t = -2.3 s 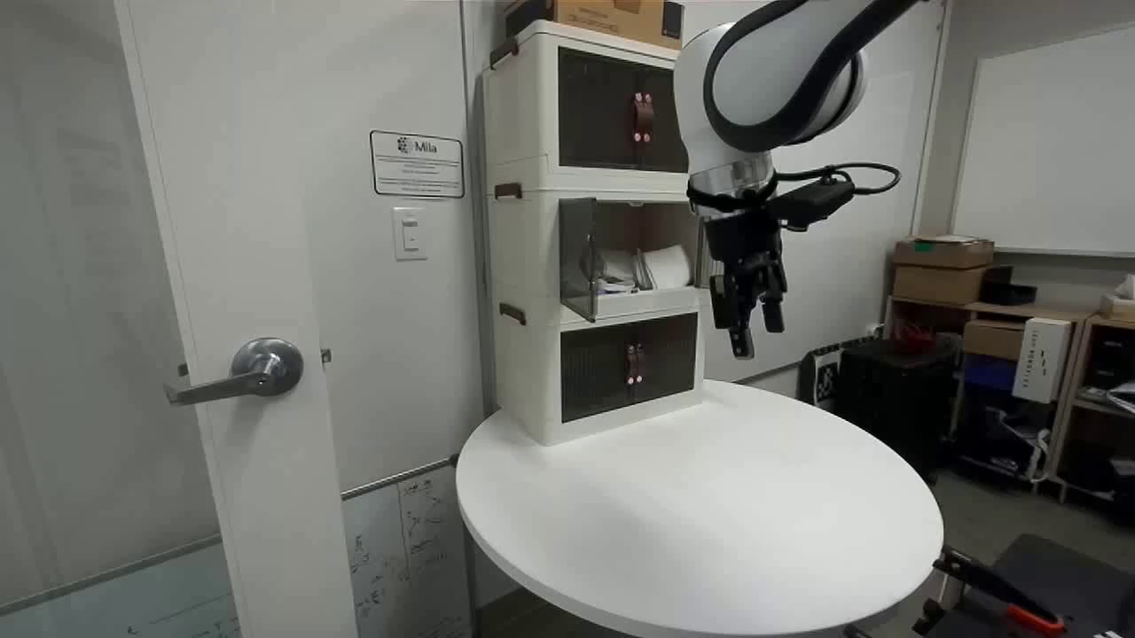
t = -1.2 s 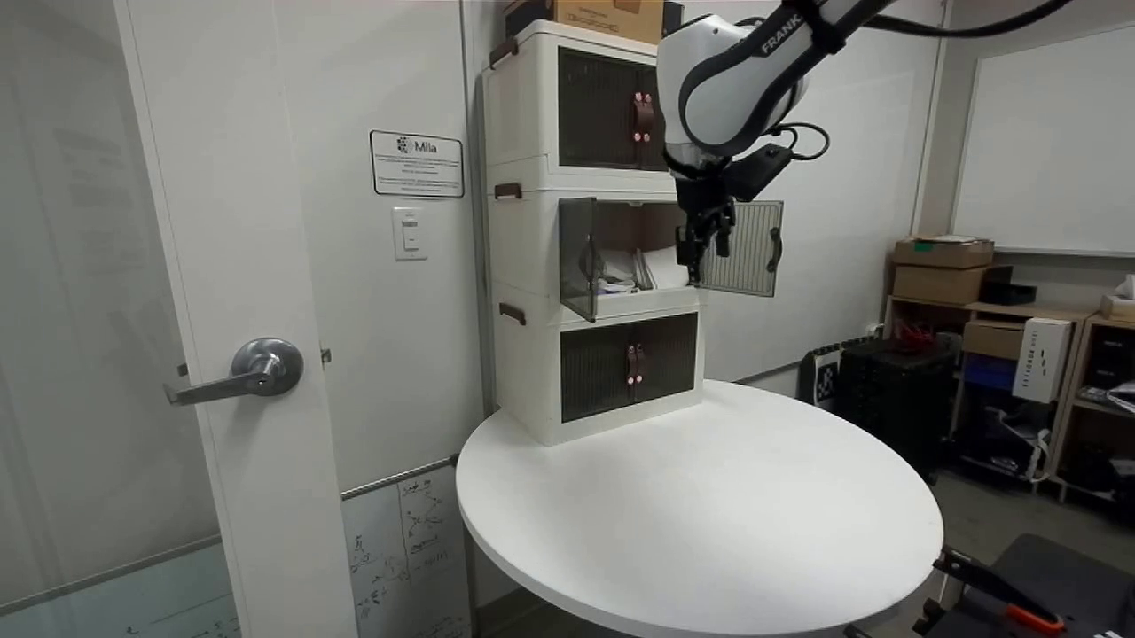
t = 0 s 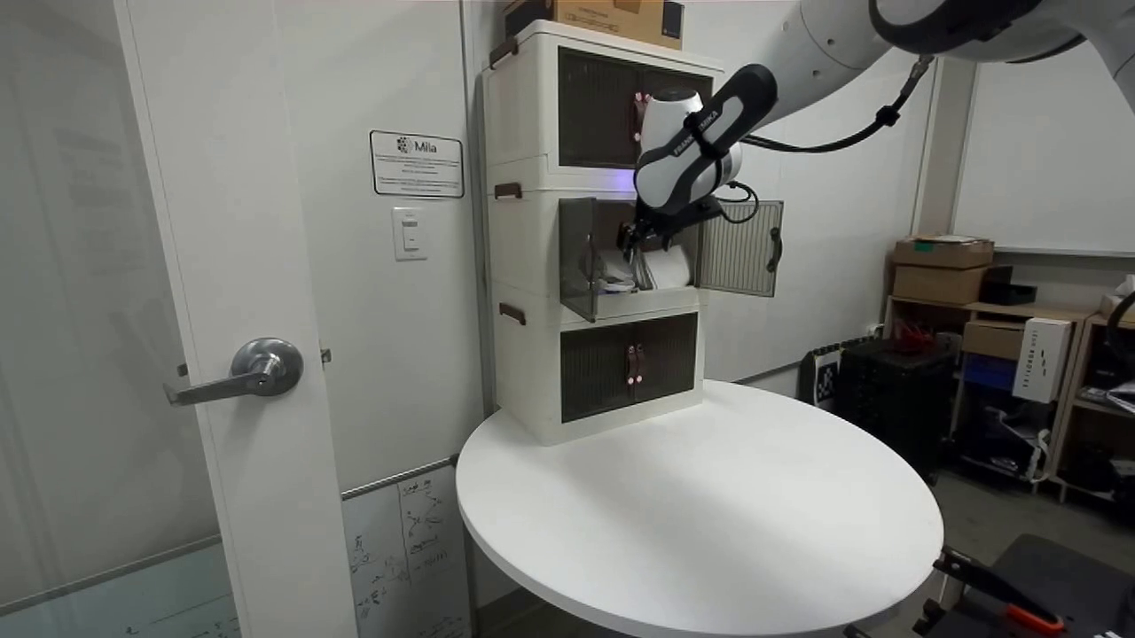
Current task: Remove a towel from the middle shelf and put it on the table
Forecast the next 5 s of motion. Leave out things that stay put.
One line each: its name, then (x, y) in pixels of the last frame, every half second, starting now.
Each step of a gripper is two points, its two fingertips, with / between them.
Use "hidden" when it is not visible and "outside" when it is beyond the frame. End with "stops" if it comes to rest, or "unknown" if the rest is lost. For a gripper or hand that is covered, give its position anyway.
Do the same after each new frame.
white towel with red stripes: (663, 269) (663, 269) (663, 269) (663, 269) (663, 269) (663, 269) (663, 271) (663, 271) (665, 269) (670, 268) (704, 278)
gripper: (663, 249)/(630, 261) (675, 260)/(641, 270) (673, 263)/(639, 272) (674, 266)/(640, 276) (681, 266)/(648, 277) (676, 277)/(643, 289) (668, 276)/(649, 282) (659, 281)/(657, 282) (661, 262)/(659, 262) (675, 254)/(674, 255) (710, 270)/(709, 271)

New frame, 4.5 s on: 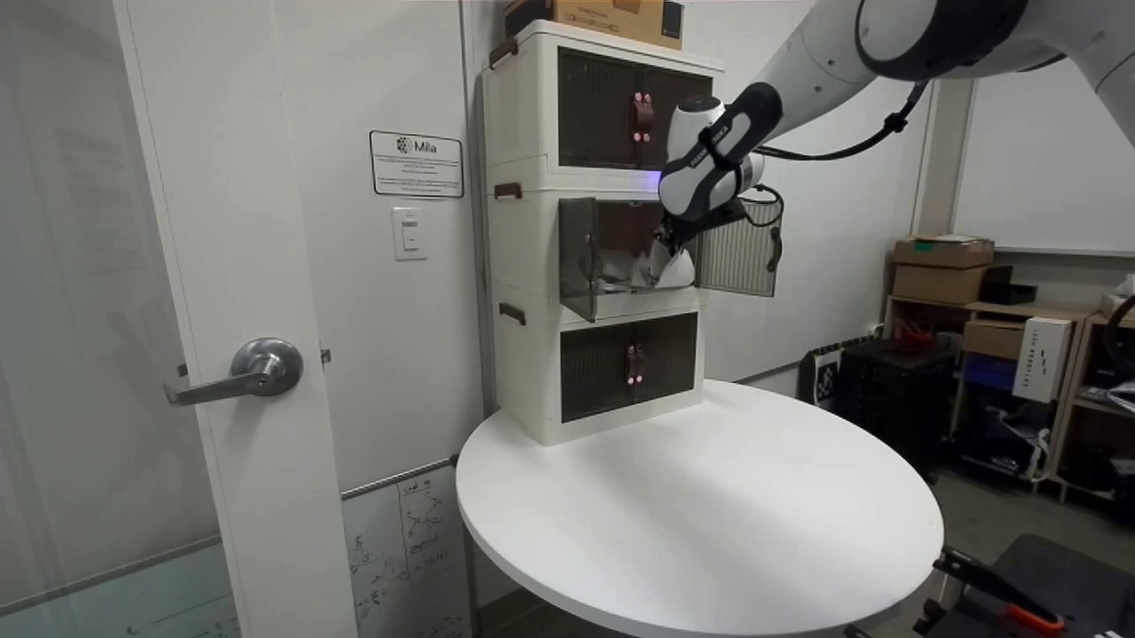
white towel with red stripes: (670, 268) (707, 278) (743, 289) (756, 298) (761, 364) (780, 431) (775, 460) (767, 474) stops
gripper: (676, 256)/(674, 256) (715, 269)/(713, 269) (768, 237)/(766, 238) (765, 231)/(763, 232) (762, 303)/(760, 304) (792, 370)/(791, 371) (788, 392)/(787, 394) (774, 377)/(761, 394) (750, 330)/(727, 343) (767, 262)/(744, 265) (796, 199)/(779, 203)

